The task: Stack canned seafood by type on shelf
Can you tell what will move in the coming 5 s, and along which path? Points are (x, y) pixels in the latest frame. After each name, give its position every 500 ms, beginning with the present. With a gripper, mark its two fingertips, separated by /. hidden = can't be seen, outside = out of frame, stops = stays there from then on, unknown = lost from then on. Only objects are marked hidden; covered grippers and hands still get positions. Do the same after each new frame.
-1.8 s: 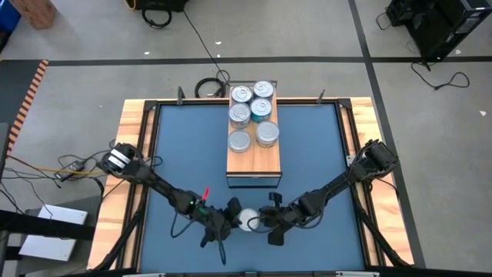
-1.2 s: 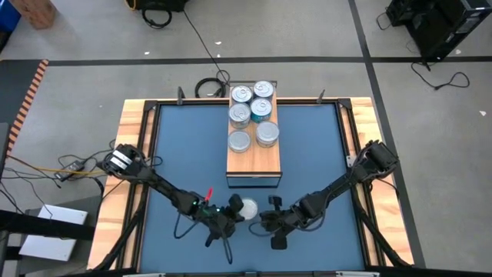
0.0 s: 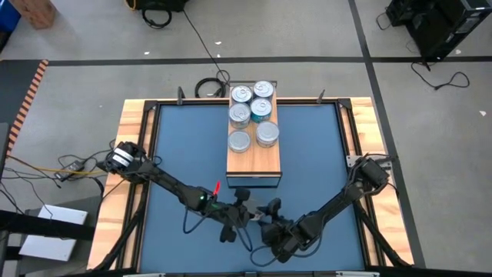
short silver seafood can: (255, 206) (256, 201) (255, 196) (254, 191) (252, 187) (252, 188) (254, 198) (255, 203) stops
robot's left gripper: (254, 216)/(254, 216) (255, 216)/(255, 216) (252, 217)/(251, 218) (247, 204)/(247, 204) (246, 203)/(246, 203) (245, 207)/(245, 207) (244, 208)/(244, 208) (242, 214)/(242, 214) (238, 224)/(238, 224) (235, 227)/(235, 227) (233, 229)/(233, 229)
robot's right gripper: (259, 222)/(258, 208) (256, 220)/(256, 214) (257, 218)/(257, 217) (258, 213)/(258, 204) (256, 208)/(256, 199) (253, 199)/(253, 198) (264, 227)/(263, 225) (259, 214)/(259, 205) (259, 209)/(257, 194) stops

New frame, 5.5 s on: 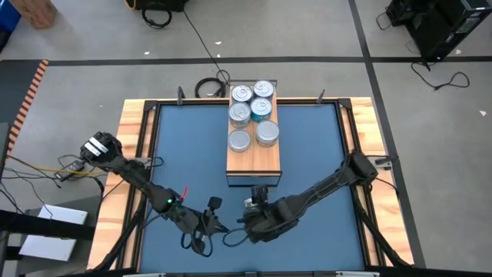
short silver seafood can: (254, 204) hidden hidden (248, 221) (236, 163) (234, 145) (235, 136) stops
robot's right gripper: (256, 215)/(253, 201) (256, 208)/(252, 194) (257, 207)/(255, 199) (253, 222)/(250, 215) (237, 169)/(237, 163) (237, 136)/(236, 130) (237, 137)/(236, 130) (239, 140)/(236, 128) (244, 149)/(241, 132) (245, 149)/(242, 133) (241, 156)/(241, 156)

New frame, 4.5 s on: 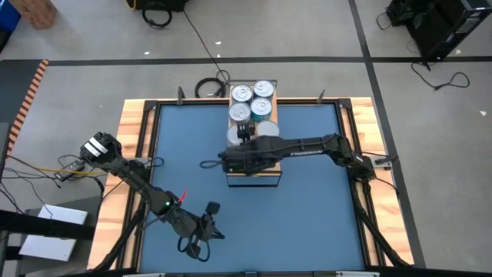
robot's left gripper: (224, 238)/(224, 238) (231, 234)/(231, 234) (234, 223)/(234, 223) (232, 205)/(231, 205) (236, 182)/(236, 182) (221, 166)/(221, 166) (211, 159)/(211, 159) (201, 155)/(201, 155) (194, 150)/(194, 150) stops
robot's right gripper: (245, 149)/(242, 133) (241, 156)/(241, 156) (243, 163)/(243, 163) (270, 160)/(270, 160) (281, 155)/(281, 155) (291, 152)/(291, 152) (301, 155)/(301, 155) (309, 154)/(309, 154) (306, 149)/(306, 149) (306, 145)/(306, 145) (307, 139)/(308, 138)

